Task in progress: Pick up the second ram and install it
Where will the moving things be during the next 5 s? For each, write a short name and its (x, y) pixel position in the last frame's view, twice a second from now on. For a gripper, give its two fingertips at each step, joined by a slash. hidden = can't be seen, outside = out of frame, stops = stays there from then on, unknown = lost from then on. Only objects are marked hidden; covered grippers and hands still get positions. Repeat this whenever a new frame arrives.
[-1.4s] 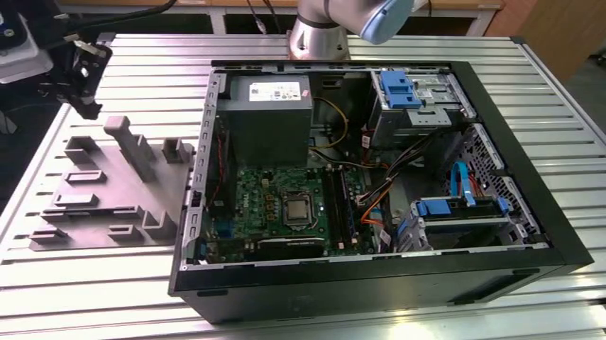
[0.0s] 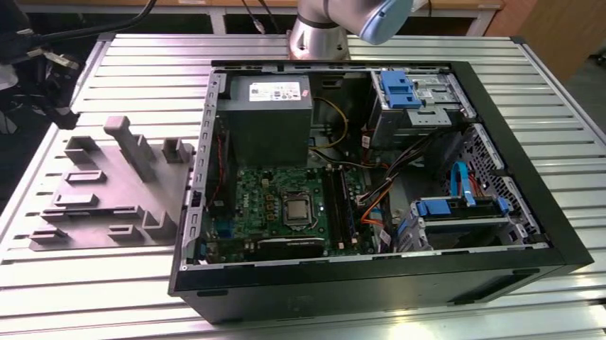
gripper: (69, 129)/(69, 129) (61, 132)/(60, 132) (52, 136)/(52, 136) (44, 140)/(44, 140) (41, 142)/(41, 142) (42, 143)/(42, 143) (42, 151)/(41, 151) (47, 159)/(47, 159) (56, 163)/(56, 163) (60, 166)/(60, 166) (64, 170)/(63, 170)

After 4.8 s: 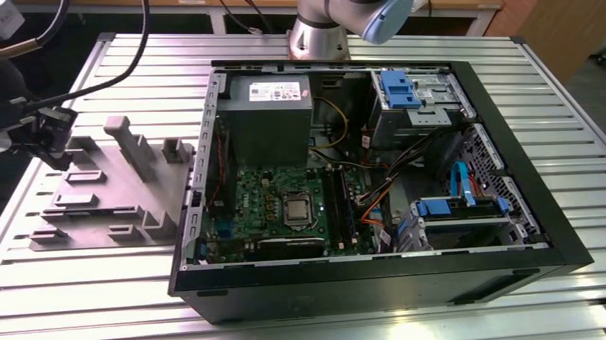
gripper: (62, 169)/(62, 169) (66, 173)/(66, 173) (69, 176)/(69, 176) (69, 176)/(68, 176) (67, 179)/(67, 179) (70, 182)/(70, 182) stops

